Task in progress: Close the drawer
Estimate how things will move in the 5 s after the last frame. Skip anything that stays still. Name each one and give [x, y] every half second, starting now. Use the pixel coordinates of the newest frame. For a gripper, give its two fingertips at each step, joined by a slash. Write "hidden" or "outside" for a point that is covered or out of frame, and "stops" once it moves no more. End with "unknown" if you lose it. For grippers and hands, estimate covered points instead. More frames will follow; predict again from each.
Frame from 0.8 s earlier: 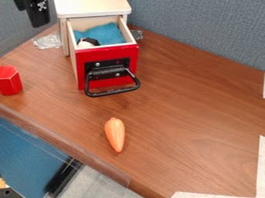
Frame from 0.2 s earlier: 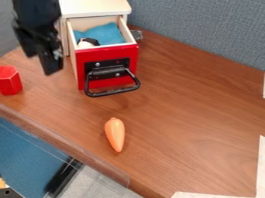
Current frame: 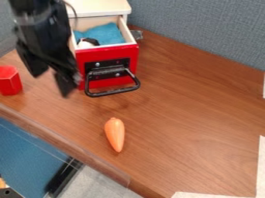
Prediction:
red wooden drawer with black handle: [103, 55] [103, 55] [103, 55] [103, 55] [103, 55] [103, 54] [103, 53] [104, 52] [104, 52] [101, 44] [95, 31]
black robot gripper: [36, 76]/[65, 96] [54, 110]/[95, 116] [71, 114]/[111, 115] [85, 107]/[121, 106] [96, 103]/[130, 99] [99, 105]/[131, 98] [103, 107]/[134, 99] [106, 110]/[138, 102] [102, 108]/[133, 100] [101, 98]/[130, 90] [92, 82]/[119, 73]

